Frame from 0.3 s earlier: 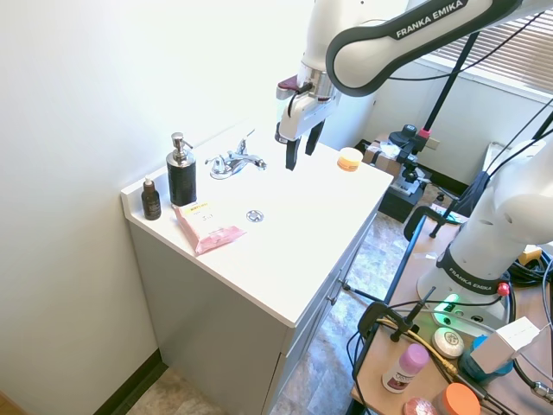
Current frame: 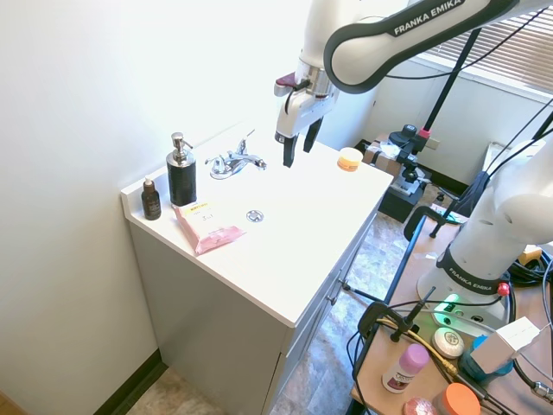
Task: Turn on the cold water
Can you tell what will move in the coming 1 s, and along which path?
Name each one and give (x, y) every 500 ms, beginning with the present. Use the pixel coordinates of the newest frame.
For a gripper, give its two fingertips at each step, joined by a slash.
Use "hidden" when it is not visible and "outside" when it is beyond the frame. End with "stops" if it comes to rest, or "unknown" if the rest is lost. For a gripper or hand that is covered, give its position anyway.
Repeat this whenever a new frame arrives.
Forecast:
robot gripper: (288, 166)/(307, 151) (250, 124)/(274, 113) (243, 126)/(266, 115)

